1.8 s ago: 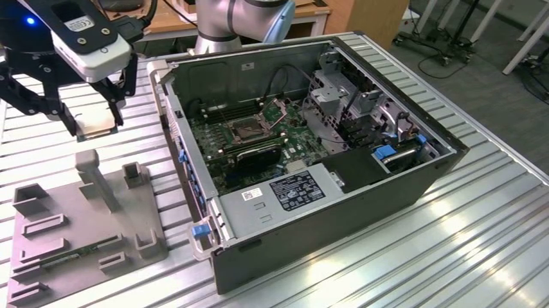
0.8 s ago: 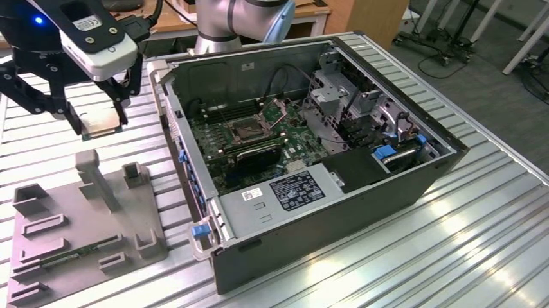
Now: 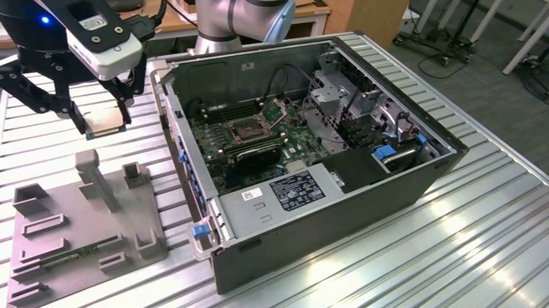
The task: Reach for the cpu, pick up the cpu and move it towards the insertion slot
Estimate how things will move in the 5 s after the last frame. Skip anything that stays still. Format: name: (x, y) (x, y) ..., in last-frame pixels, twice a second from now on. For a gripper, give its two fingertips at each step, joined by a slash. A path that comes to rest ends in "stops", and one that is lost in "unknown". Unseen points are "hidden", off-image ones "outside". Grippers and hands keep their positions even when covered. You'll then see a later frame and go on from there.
silver square cpu: (105, 123) (106, 123) (108, 123) (110, 122) (111, 122) (112, 122) (114, 121) (116, 121) (120, 119) (125, 117) (130, 115)
gripper: (210, 153)/(178, 158) (212, 153)/(180, 158) (213, 153)/(181, 157) (214, 153)/(182, 157) (216, 153)/(184, 157) (216, 152)/(185, 157) (217, 152)/(185, 157) (219, 152)/(187, 157) (222, 152)/(191, 156) (226, 151)/(195, 155) (230, 148)/(199, 152)

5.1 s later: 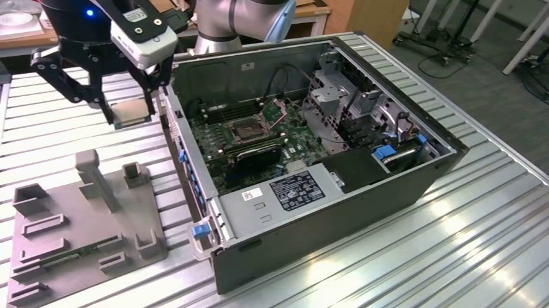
silver square cpu: (131, 114) (139, 110) (146, 106) (152, 102) (159, 97) (167, 92) (176, 87) (183, 82) (188, 79) (193, 74) (198, 68)
gripper: (231, 147)/(200, 151) (238, 143)/(208, 147) (244, 140)/(214, 144) (248, 137)/(219, 141) (253, 133)/(225, 137) (261, 129)/(233, 133) (268, 125)/(241, 129) (274, 121)/(247, 124) (279, 117)/(253, 120) (283, 113)/(258, 115) (286, 108)/(262, 111)

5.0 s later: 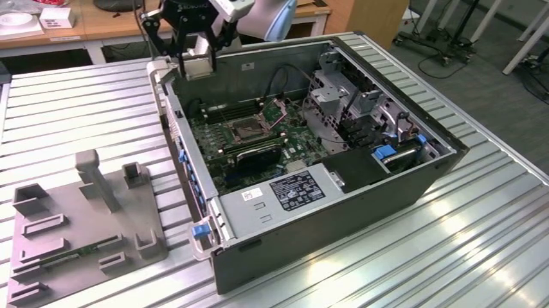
silver square cpu: (198, 68) (204, 65) (212, 62) (220, 61) (228, 59) (234, 57) (237, 56) (238, 54) (239, 52) stops
gripper: (286, 108)/(262, 111) (291, 104)/(267, 107) (298, 102)/(275, 105) (305, 100)/(282, 103) (311, 99)/(289, 101) (317, 97)/(295, 100) (322, 96)/(300, 98) (322, 96)/(300, 98) (323, 92)/(301, 94) stops

